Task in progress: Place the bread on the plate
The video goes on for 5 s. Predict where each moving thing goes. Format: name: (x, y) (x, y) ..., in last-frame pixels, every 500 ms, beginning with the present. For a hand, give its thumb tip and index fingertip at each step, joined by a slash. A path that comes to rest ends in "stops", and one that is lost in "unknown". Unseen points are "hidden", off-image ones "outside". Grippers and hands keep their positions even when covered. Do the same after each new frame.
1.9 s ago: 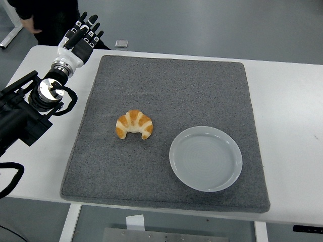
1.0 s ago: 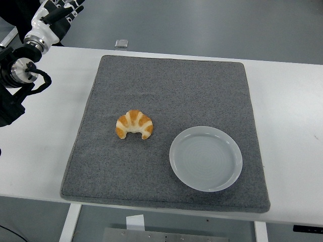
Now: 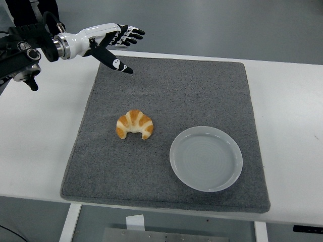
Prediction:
croissant bread: (134, 124) (134, 124) (134, 124) (134, 124) (134, 124) (134, 124) (134, 123) (133, 122) (134, 119) (138, 97) (145, 49)
black and white robot hand: (132, 72)/(145, 33) (124, 99)/(147, 65) (118, 117)/(143, 87) (131, 129)/(157, 100) (131, 135)/(156, 107) (132, 137)/(156, 112) (135, 132)/(154, 117) (136, 129)/(151, 120) (137, 126)/(151, 117) (141, 105)/(156, 94) (148, 57)/(165, 44)

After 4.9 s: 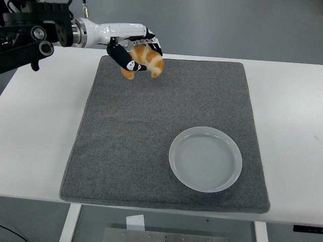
croissant bread: (143, 60) (152, 16) (191, 40) (224, 70) (223, 117) (209, 139) (202, 151) (200, 156) (198, 156) (198, 155) (200, 153)
black and white robot hand: (146, 68)/(162, 55) (156, 25)/(175, 9) (194, 49)/(218, 36) (226, 80)/(253, 69) (224, 125)/(248, 119) (209, 146)/(231, 142) (203, 157)/(223, 154) (200, 162)/(220, 160) (198, 162)/(217, 160) (198, 161)/(218, 158) (199, 161)/(228, 149)

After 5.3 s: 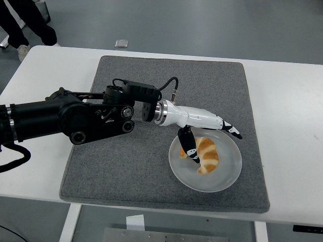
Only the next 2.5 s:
black and white robot hand: (199, 162)/(241, 138) (219, 100)/(247, 53) (175, 26)/(173, 0) (103, 1)/(89, 0) (69, 5)/(54, 2) (68, 13)/(56, 9)

